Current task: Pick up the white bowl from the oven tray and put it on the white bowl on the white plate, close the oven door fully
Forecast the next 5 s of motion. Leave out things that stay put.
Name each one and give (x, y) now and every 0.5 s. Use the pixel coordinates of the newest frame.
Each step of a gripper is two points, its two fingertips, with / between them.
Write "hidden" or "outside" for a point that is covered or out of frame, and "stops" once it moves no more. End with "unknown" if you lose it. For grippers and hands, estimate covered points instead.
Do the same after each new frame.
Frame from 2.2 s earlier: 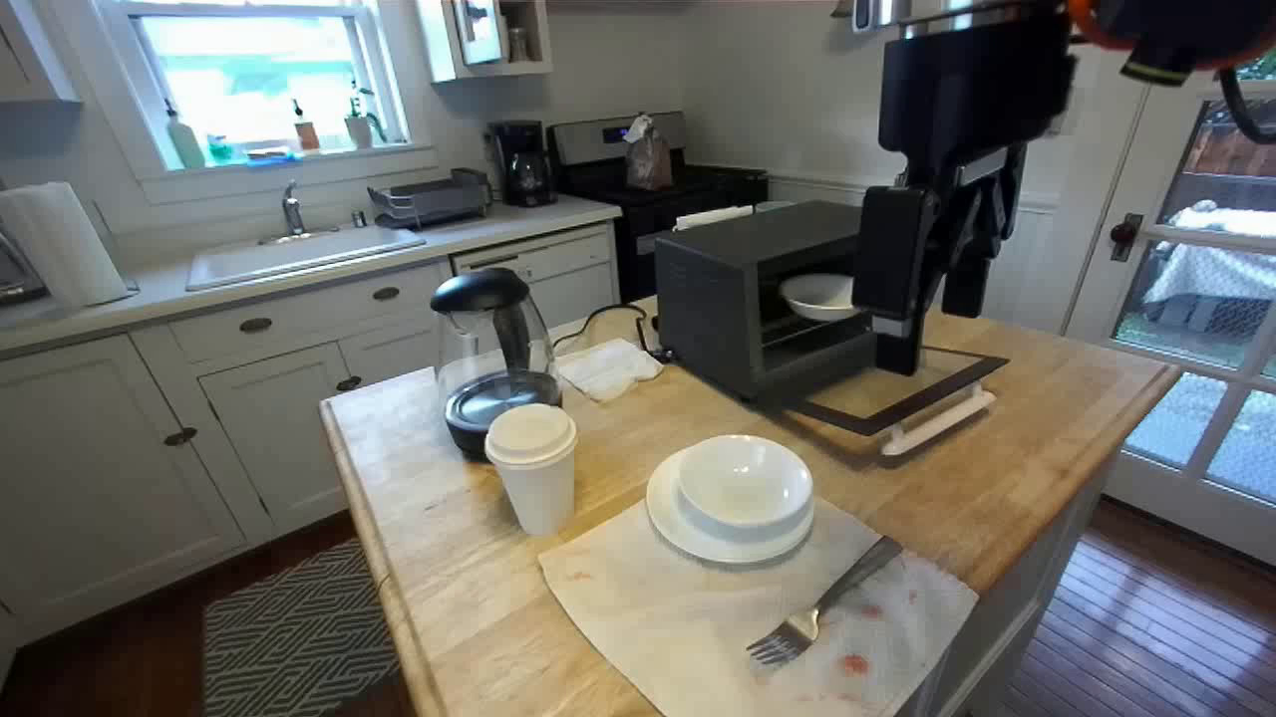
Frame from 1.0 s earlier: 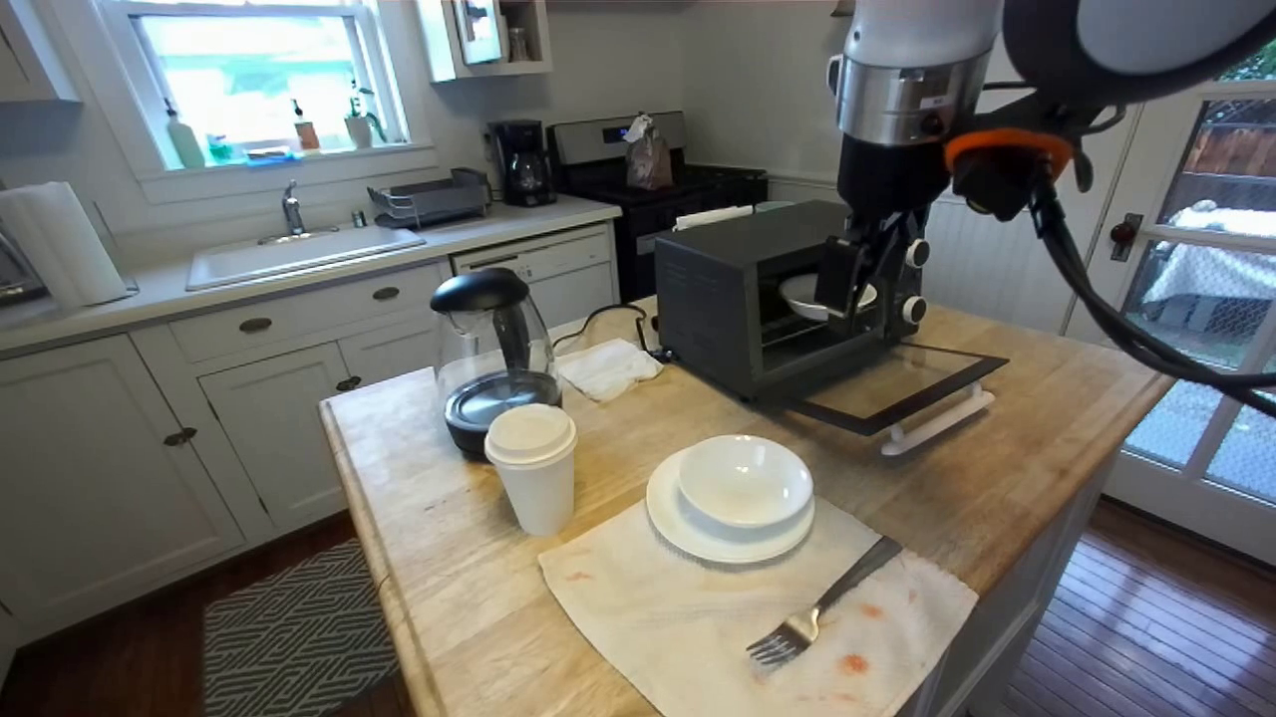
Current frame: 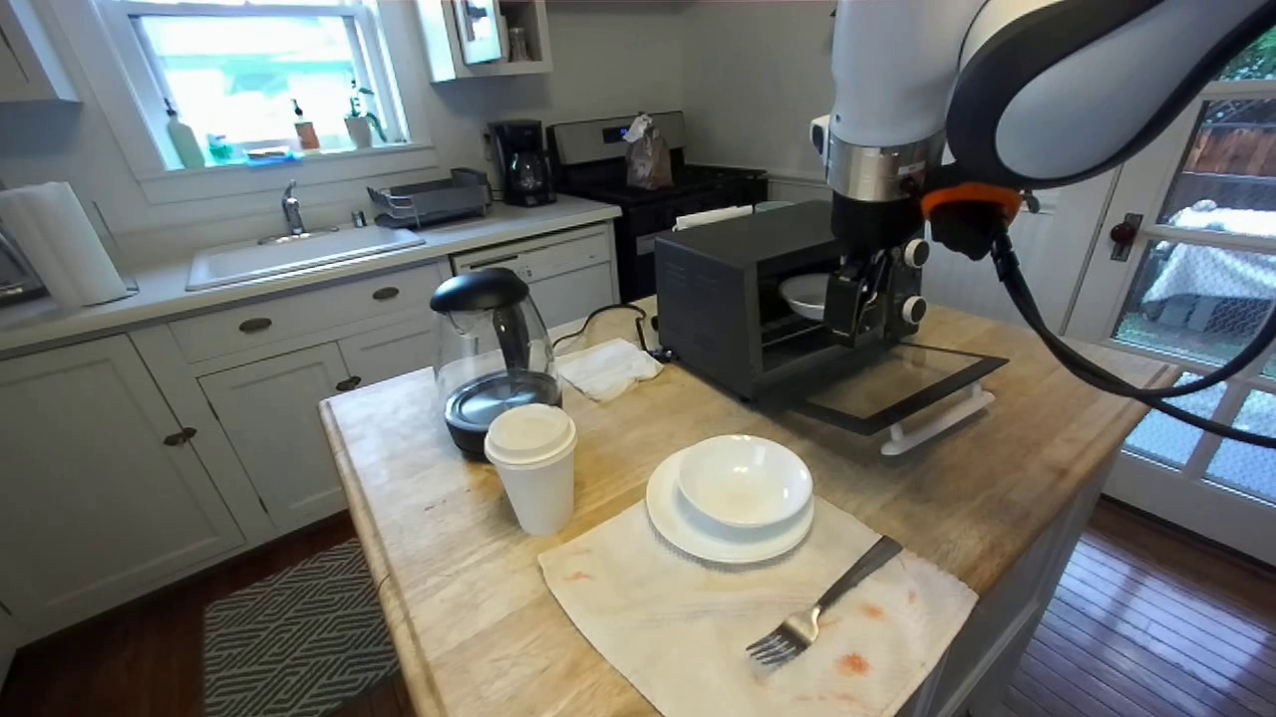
gripper: (878, 292)/(847, 342) (877, 301)/(853, 356) (862, 285)/(842, 341) (846, 275)/(832, 332) (840, 288)/(834, 324) (837, 290)/(832, 320) (835, 299)/(832, 320) (834, 303)/(832, 317) (834, 305)/(833, 314) stops

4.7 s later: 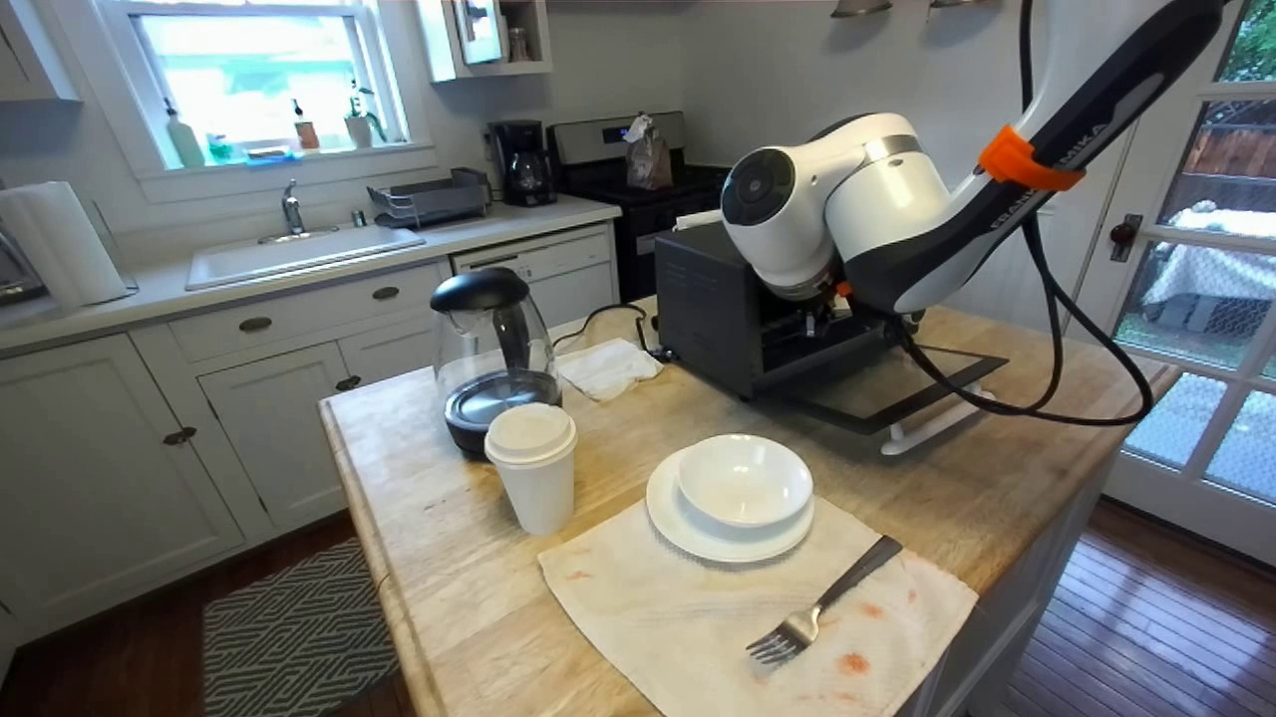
white bowl: (827, 297) (839, 299) (852, 303) (866, 309) (869, 310) (869, 318) (865, 329) (819, 368) (786, 403) (757, 425) (755, 442)
gripper: (830, 310)/(829, 314) (827, 313)/(827, 317) (841, 317)/(840, 321) (856, 325)/(855, 329) (855, 323)/(854, 328) (853, 332)/(851, 337) (858, 345)/(857, 350) (825, 390)/(825, 396) (796, 426)/(797, 433) (769, 449)/(770, 456) (769, 465)/(771, 471)

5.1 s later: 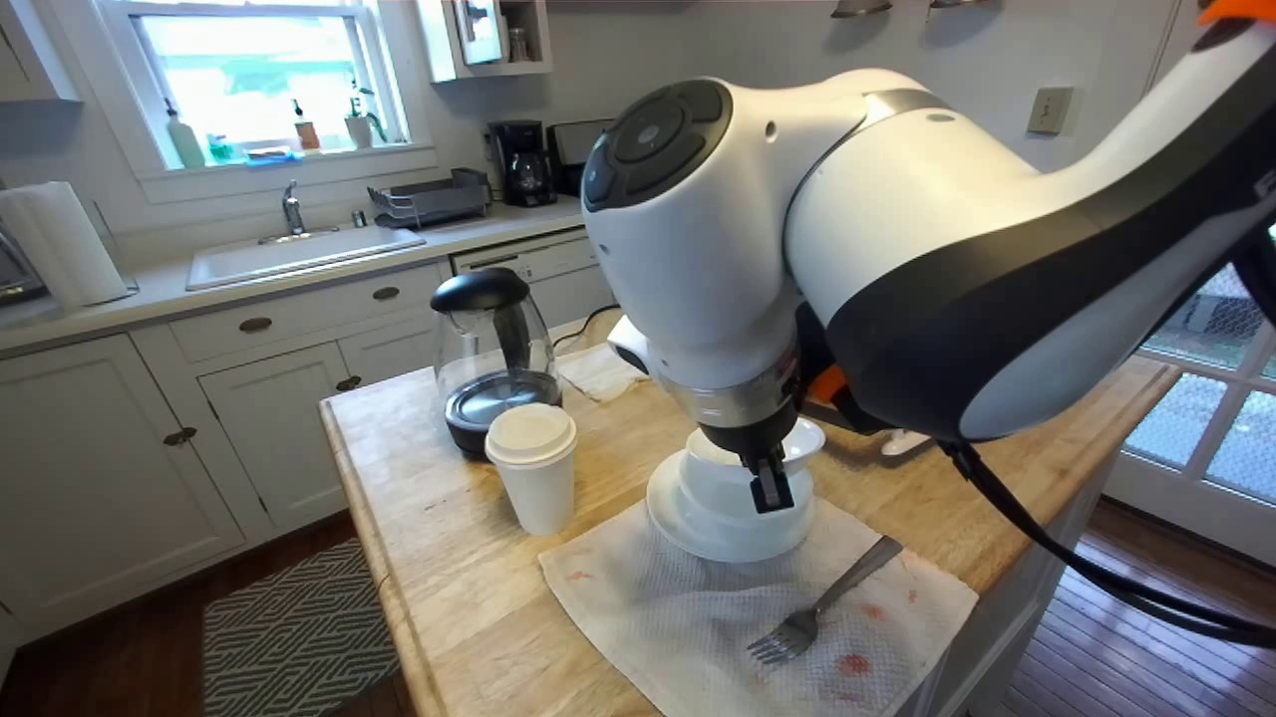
white bowl: (756, 446) (757, 459) (755, 465) (753, 471) (750, 475) (749, 478) (747, 476) stops
gripper: (771, 470)/(772, 476) (773, 484)/(775, 490) (772, 489)/(774, 496) (768, 497)/(770, 504) (751, 481)/(763, 524) (737, 441)/(759, 525) (743, 420)/(765, 500) (746, 422)/(768, 500) (763, 420)/(789, 496) (792, 380)/(816, 452) (825, 363)/(840, 436)

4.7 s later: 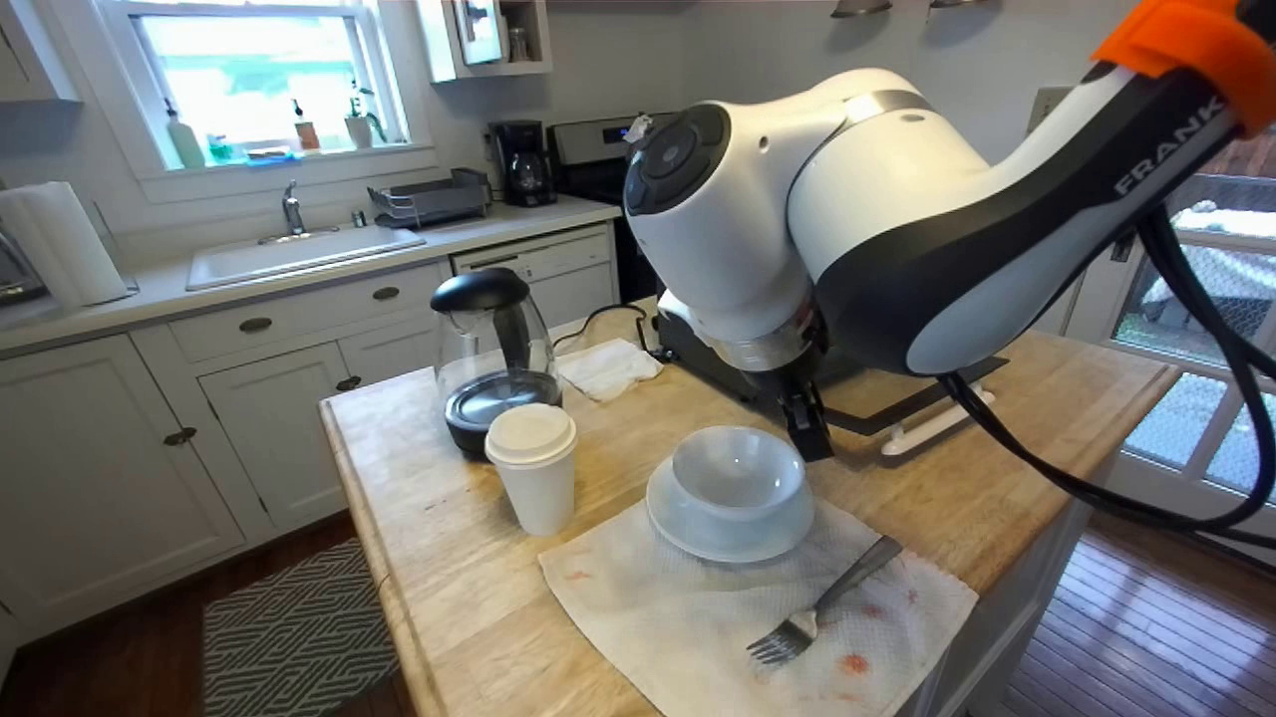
glass oven door: (891, 386) (891, 386) (891, 386) (891, 386) (891, 385) (891, 378) (888, 363) (884, 346) (873, 327) (877, 341) (891, 386)
gripper: (801, 370)/(822, 442) (835, 362)/(846, 437) (840, 367)/(841, 442) (840, 365)/(839, 438) (844, 354)/(845, 427) (832, 342)/(836, 415) (823, 332)/(829, 404) (806, 312)/(815, 382) (797, 294)/(804, 365) (780, 284)/(786, 355) (775, 285)/(781, 356)

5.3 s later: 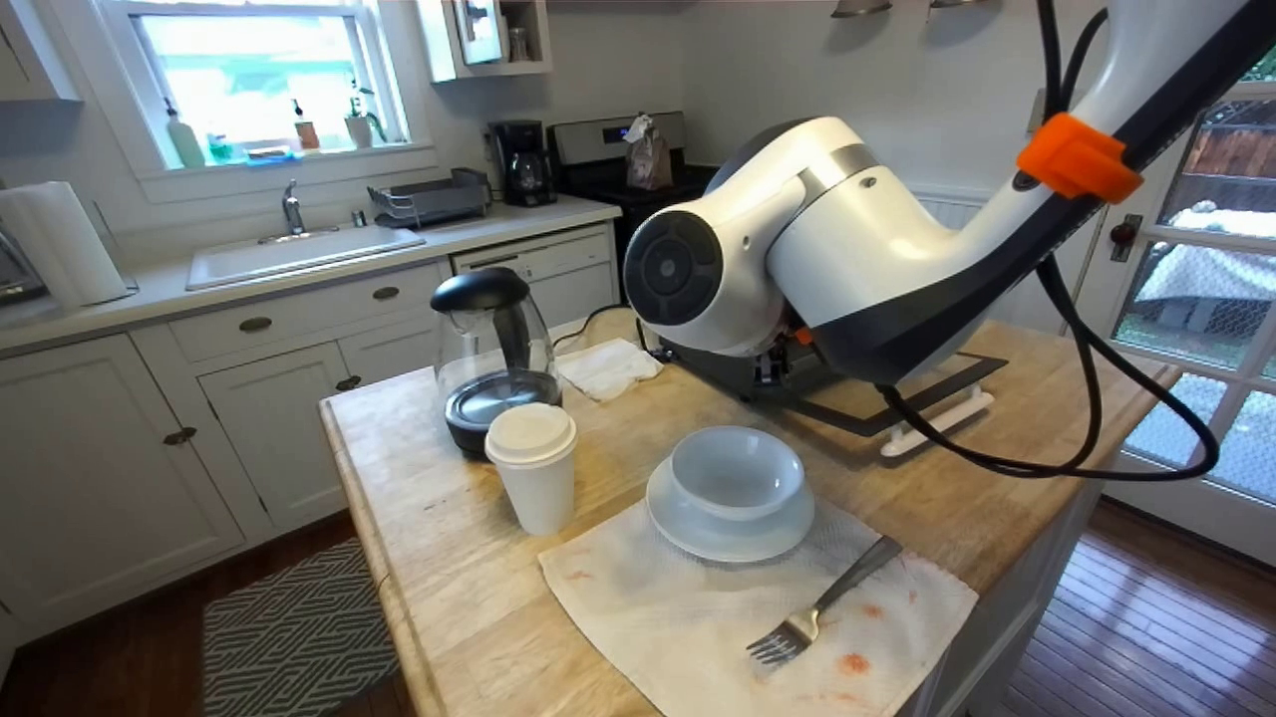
glass oven door: (891, 386) (891, 386) (891, 386) (891, 385) (890, 375) (889, 361) (882, 344) (873, 326) (864, 315) (853, 308) (841, 305)
gripper: (776, 294)/(784, 364) (787, 321)/(802, 390) (797, 353)/(819, 421) (801, 367)/(827, 434) (812, 362)/(841, 429) (810, 348)/(839, 414) (801, 325)/(829, 391) (798, 299)/(823, 365) (794, 281)/(819, 347) (792, 272)/(816, 339) (786, 258)/(808, 325)

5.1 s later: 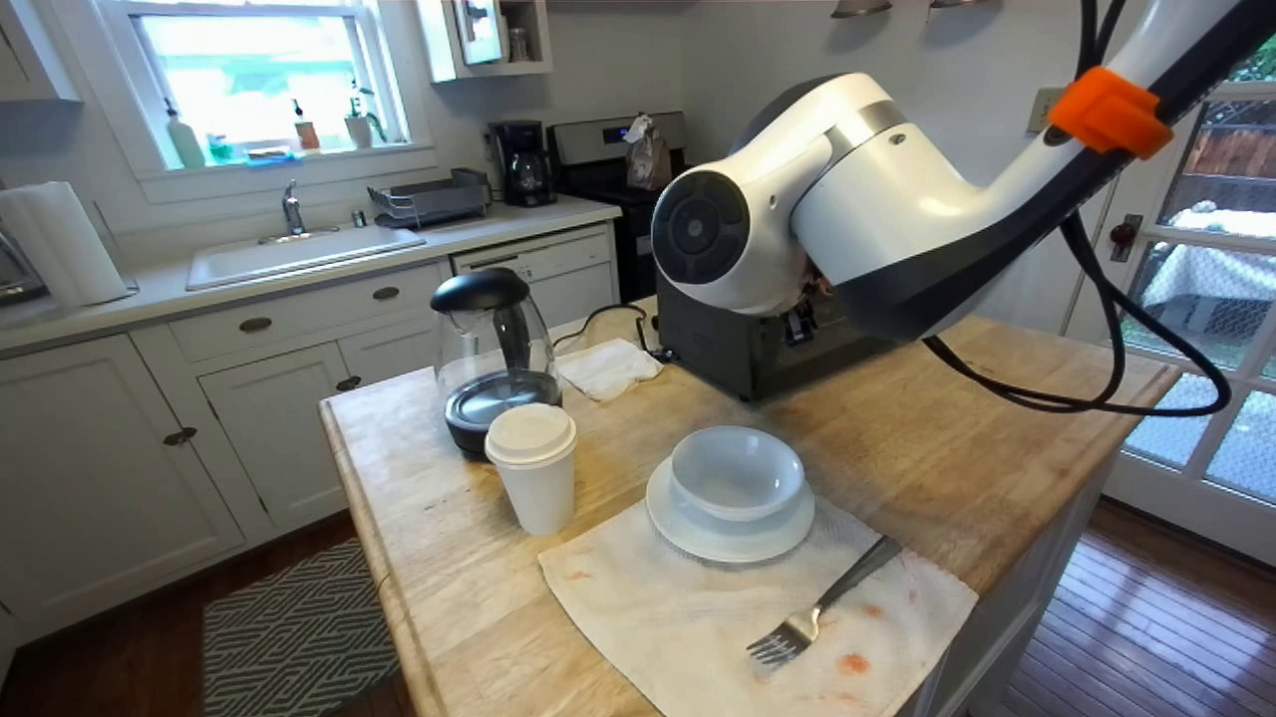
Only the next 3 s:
gripper: (789, 256)/(810, 322) (785, 247)/(800, 314) (798, 232)/(804, 301) (836, 201)/(820, 267) (883, 144)/(847, 207) (952, 109)/(891, 168) (1005, 77)/(926, 133)

